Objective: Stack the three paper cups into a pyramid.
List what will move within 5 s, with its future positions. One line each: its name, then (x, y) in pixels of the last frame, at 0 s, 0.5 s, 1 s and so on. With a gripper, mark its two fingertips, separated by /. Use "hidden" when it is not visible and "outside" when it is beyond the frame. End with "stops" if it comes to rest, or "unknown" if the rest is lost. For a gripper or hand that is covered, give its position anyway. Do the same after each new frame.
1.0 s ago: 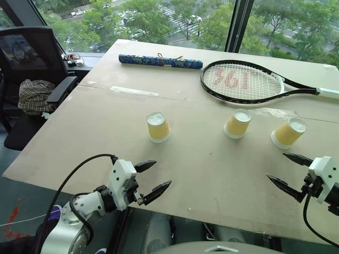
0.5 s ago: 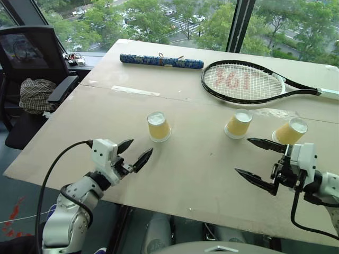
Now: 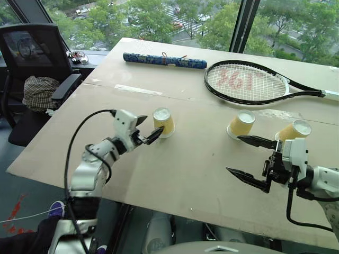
yellow paper cup: (164, 123) (169, 123) (202, 143) stops
yellow paper cup: (240, 125) (240, 125) (240, 125) (240, 125) (240, 125) (240, 122) (234, 137) (225, 150) stops
left gripper: (148, 116)/(165, 126) (164, 119)/(173, 123) (200, 136)/(207, 145) (197, 128)/(207, 148) (176, 141)/(186, 168) (170, 140)/(182, 167) (160, 146)/(169, 173) (150, 155)/(156, 183) (154, 149)/(160, 178) (160, 143)/(166, 173) (160, 143)/(166, 173)
right gripper: (237, 137)/(226, 168) (239, 139)/(226, 168) (244, 146)/(230, 173) (255, 128)/(234, 148) (255, 113)/(233, 123) (249, 115)/(233, 121) (243, 128)/(228, 138) (232, 139)/(219, 153) (241, 131)/(228, 154) (292, 109)/(266, 120) (299, 117)/(281, 120)

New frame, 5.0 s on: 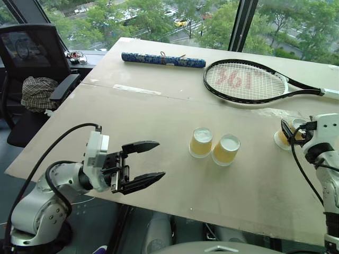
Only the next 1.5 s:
yellow paper cup: (291, 134) (286, 131) (253, 123) (224, 126)
left gripper: (160, 143)/(166, 173) (159, 143)/(165, 173) (152, 143)/(157, 171) (146, 146)/(150, 175)
right gripper: (299, 117)/(281, 120) (296, 117)/(279, 120) (258, 106)/(242, 118) (225, 107)/(211, 126)

